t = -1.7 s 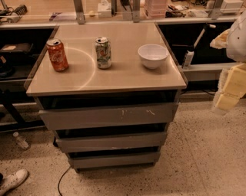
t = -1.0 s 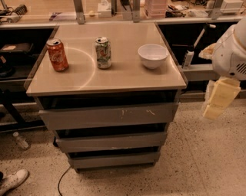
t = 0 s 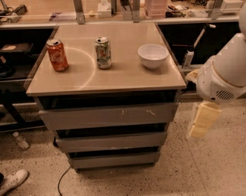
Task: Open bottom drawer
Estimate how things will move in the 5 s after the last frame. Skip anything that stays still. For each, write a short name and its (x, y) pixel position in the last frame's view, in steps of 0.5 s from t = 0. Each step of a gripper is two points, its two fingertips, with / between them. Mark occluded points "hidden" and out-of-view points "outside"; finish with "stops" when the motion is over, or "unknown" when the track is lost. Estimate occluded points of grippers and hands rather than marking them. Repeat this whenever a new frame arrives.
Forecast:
robot gripper with yellow fingers: (193, 139)/(186, 77) (167, 156)/(168, 101) (152, 167)/(157, 117) (144, 175)/(151, 128) (136, 183)/(145, 139) (132, 186)/(142, 145) (129, 188)/(140, 149) (124, 189)/(135, 154) (120, 186)/(132, 155) stops

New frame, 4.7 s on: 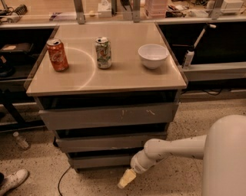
robot gripper with yellow fingers: (120, 186)/(132, 157) (122, 185)/(133, 157) (123, 184)/(135, 158) (125, 182)/(137, 157) (126, 178)/(139, 155) (128, 175)/(142, 153) (128, 172)/(142, 152) (128, 171)/(141, 151) (127, 170)/(140, 152) (127, 174)/(139, 155) (128, 178)/(140, 159)

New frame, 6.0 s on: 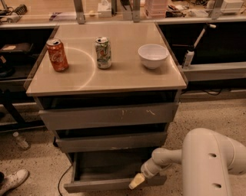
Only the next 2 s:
gray bottom drawer: (115, 171) (115, 171) (114, 172) (115, 179) (115, 180)
robot gripper with yellow fingers: (131, 187)/(143, 167) (133, 192)/(145, 170) (135, 194)/(147, 175) (140, 194)/(152, 186) (141, 194)/(153, 188)

